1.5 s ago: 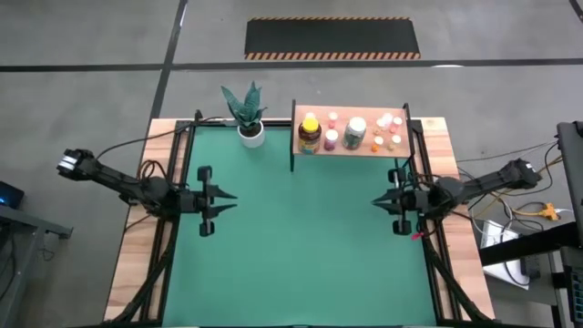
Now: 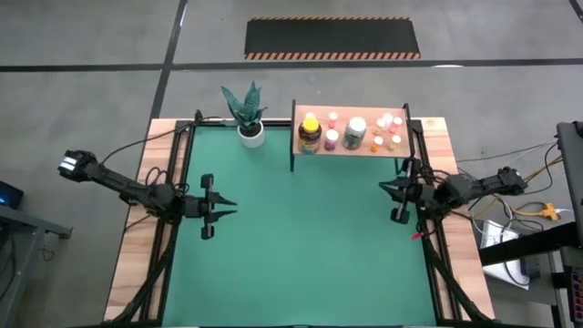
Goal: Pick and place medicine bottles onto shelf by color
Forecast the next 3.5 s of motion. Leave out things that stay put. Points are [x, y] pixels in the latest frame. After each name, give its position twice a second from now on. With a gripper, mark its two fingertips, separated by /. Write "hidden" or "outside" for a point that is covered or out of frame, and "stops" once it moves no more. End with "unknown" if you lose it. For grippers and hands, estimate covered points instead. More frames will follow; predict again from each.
robot's left gripper: [237, 206]/[237, 211] [244, 212]/[243, 217] [247, 218]/[246, 222] [246, 222]/[245, 225] [244, 223]/[243, 226] [249, 222]/[248, 226] stops

